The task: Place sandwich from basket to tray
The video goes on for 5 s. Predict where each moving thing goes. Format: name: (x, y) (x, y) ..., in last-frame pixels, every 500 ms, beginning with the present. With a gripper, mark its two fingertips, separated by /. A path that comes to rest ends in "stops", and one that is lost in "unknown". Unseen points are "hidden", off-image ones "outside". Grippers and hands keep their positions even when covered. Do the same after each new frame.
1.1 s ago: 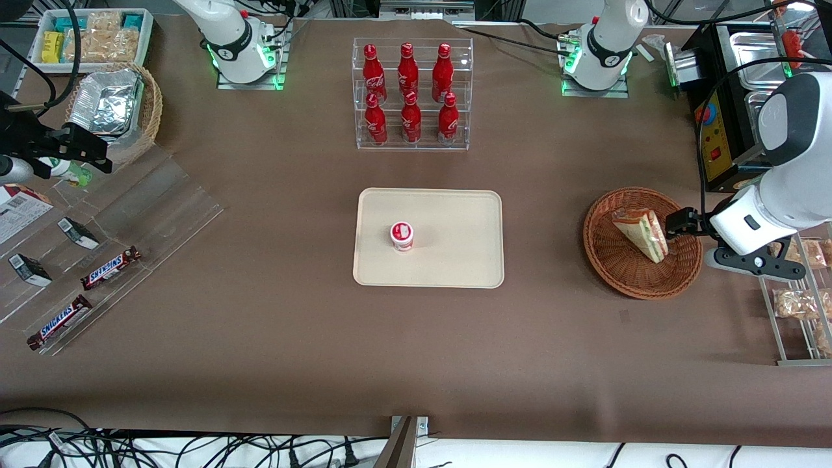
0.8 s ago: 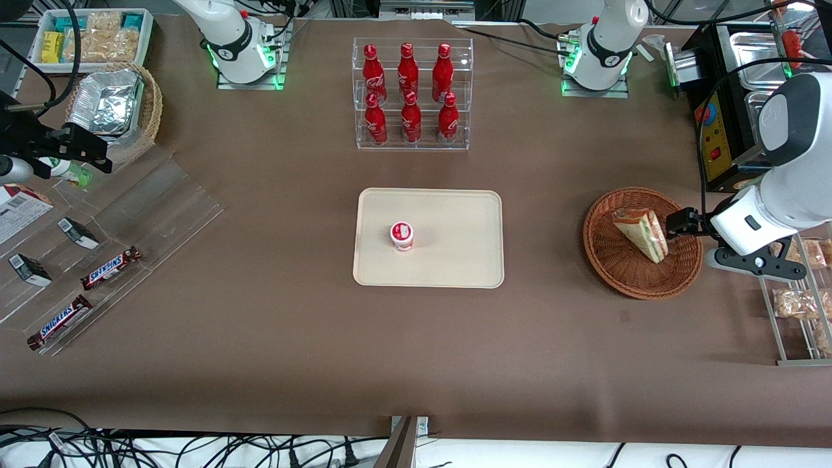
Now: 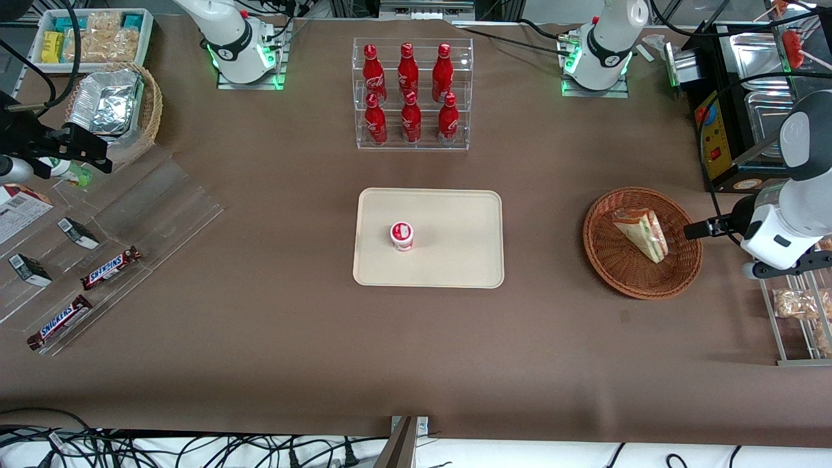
wrapped triangular sandwich: (642, 233) (642, 233) (642, 233) (642, 233) (642, 233) (642, 233) (642, 233) (644, 239) (603, 234) (539, 227) (488, 231)
gripper: (689, 233)/(733, 225) (668, 246)/(704, 228) (647, 245)/(678, 224) (634, 238)/(663, 218) (632, 236)/(659, 215) (636, 231)/(650, 220) (638, 228)/(650, 220) (643, 231)/(659, 225) (597, 217)/(614, 216) (528, 203)/(546, 203) (477, 212)/(492, 211)

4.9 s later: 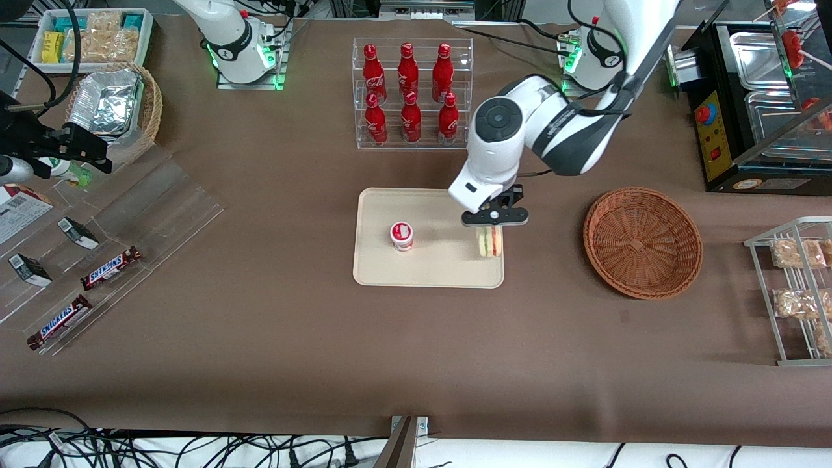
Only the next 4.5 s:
wrapped triangular sandwich: (490, 230) (474, 234) stops
gripper: (479, 211)/(495, 210) (466, 220)/(480, 219) (465, 219)/(479, 218) (462, 218)/(478, 217) (452, 221)/(484, 218) (462, 237)/(500, 228) (512, 256)/(553, 241) (561, 270)/(604, 254) (610, 277)/(655, 267) (653, 278)/(699, 275)

